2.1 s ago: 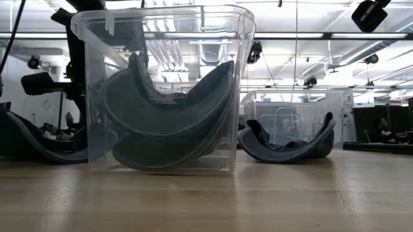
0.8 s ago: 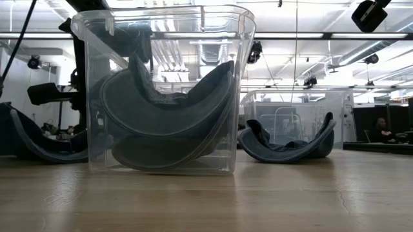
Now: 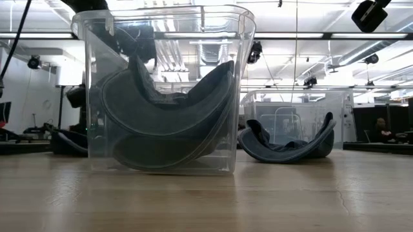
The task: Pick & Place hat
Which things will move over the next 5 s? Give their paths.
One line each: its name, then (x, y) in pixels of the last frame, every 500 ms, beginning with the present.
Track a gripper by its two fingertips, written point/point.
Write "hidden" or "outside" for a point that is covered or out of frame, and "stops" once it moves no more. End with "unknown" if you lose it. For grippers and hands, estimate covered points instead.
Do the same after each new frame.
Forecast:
dark blue baseball cap: (90, 139) (108, 138) (108, 137) (109, 137) (109, 137) (110, 137) (110, 137) (110, 137) (110, 137) (112, 136) (123, 107)
robot's left gripper: (124, 120)/(124, 120) (136, 116)/(138, 115) (132, 118)/(134, 117) (131, 117)/(134, 116) (131, 118)/(134, 116) (133, 114)/(145, 108) (98, 100)/(114, 97) (74, 127)/(92, 124) (79, 139)/(95, 133) (96, 146)/(107, 139) (116, 126)/(116, 126)

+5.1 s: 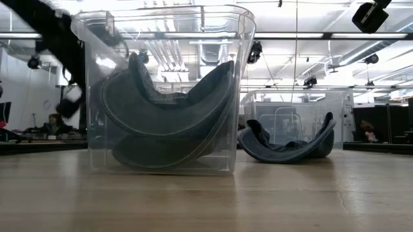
dark blue baseball cap: (125, 100) (155, 18) (76, 1) (51, 8) (147, 2) (214, 10) (248, 22) (252, 22) (256, 19) (259, 16) (259, 17)
robot's left gripper: (120, 112)/(120, 112) (142, 7)/(142, 7) outside outside outside (210, 16)/(210, 15) (247, 23)/(247, 23) (250, 23)/(250, 22) (251, 18)/(251, 18) (254, 15)/(254, 15) (254, 16)/(254, 16)
robot's right gripper: outside outside outside outside outside outside outside outside outside/(312, 7) (292, 7)/(302, 18) (298, 13)/(298, 14)

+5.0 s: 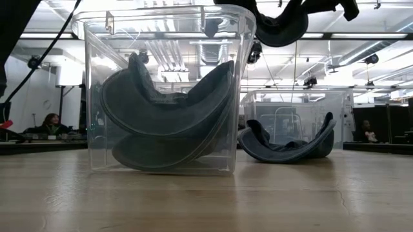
dark blue baseball cap: (259, 17) (266, 20) (276, 24) (284, 29) (287, 38) (283, 58) (286, 71) (288, 87) (290, 103) (295, 109) (296, 124)
clear plastic bin: (293, 121) (293, 121) (293, 121) (293, 121) (293, 121) (293, 121) (293, 121) (295, 121) (297, 121) (301, 119) (301, 119)
robot's left gripper: (254, 16)/(254, 16) (253, 21)/(257, 18) (243, 19)/(247, 16) (215, 30)/(219, 29) (162, 42)/(166, 43) (145, 52)/(148, 50) (128, 66)/(130, 63) (124, 78)/(126, 76) stops
robot's right gripper: (298, 13)/(298, 14) (303, 13)/(303, 13) (306, 13)/(306, 13) (309, 11)/(309, 11) (298, 22)/(298, 22) (285, 45)/(285, 45) (286, 56)/(286, 56) (286, 70)/(286, 70) (282, 85)/(282, 85) (283, 87)/(282, 88) (290, 88)/(288, 88)

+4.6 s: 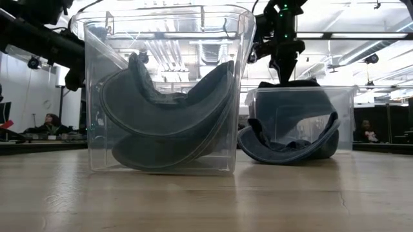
dark blue baseball cap: (296, 110) (296, 128) stops
dark blue baseball cap: (289, 142) (289, 142) (289, 142) (289, 142) (289, 142) (289, 142) (290, 142) (290, 142) (291, 142) (280, 87) (268, 33)
robot's left gripper: (124, 78)/(126, 76) (124, 78)/(126, 76) (124, 78)/(126, 76) (126, 67)/(126, 64) (121, 67)/(120, 64) (120, 69)/(120, 66) stops
robot's right gripper: (283, 87)/(283, 88) (290, 85)/(288, 85) (284, 48)/(287, 52) (310, 11)/(320, 18) (335, 41)/(356, 47) (322, 90)/(357, 98) (315, 122)/(347, 132) (317, 136)/(331, 142) (319, 134)/(319, 134) (345, 71)/(346, 71) outside

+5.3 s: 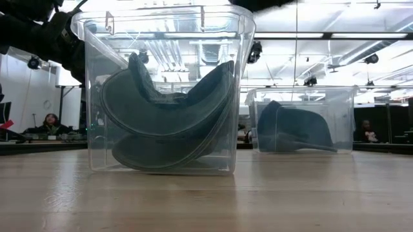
dark blue baseball cap: (296, 128) (296, 128) (296, 128) (296, 128) (296, 128) (296, 128) (296, 128) (296, 128) (303, 131) (306, 132) (307, 133)
dark blue baseball cap: (261, 0) hidden hidden hidden hidden (294, 65) (295, 85) (297, 101) (304, 109) (308, 114) (308, 117)
clear plastic bin: (301, 119) (301, 119) (301, 119) (301, 119) (301, 119) (301, 119) (301, 119) (302, 119) (310, 118) (313, 118) (314, 118)
robot's right gripper: outside outside outside outside (285, 26)/(285, 26) (292, 56)/(292, 56) (286, 75)/(286, 75) (284, 90)/(284, 90) (290, 99)/(290, 99) (293, 102)/(293, 103) (305, 91)/(305, 94)

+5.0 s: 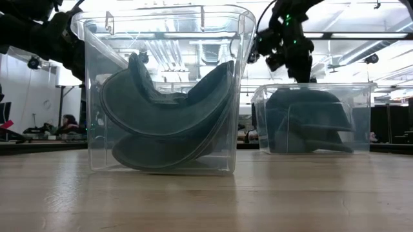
robot's left gripper: (120, 69)/(120, 67) (120, 69)/(120, 67) (120, 69)/(120, 67) (120, 69)/(120, 67) (121, 66)/(121, 64) (122, 67)/(122, 64) (135, 46)/(136, 43) (170, 44)/(172, 41) (178, 87)/(180, 85) (178, 98)/(180, 96) (178, 97)/(180, 96)
robot's right gripper: (305, 91)/(305, 94) (277, 77)/(277, 78) (279, 94)/(279, 94) (284, 108)/(284, 108) (266, 56)/(266, 56) (271, 20)/(271, 20) (285, 15)/(285, 15) (307, 18)/(307, 18) (316, 19)/(316, 19) stops

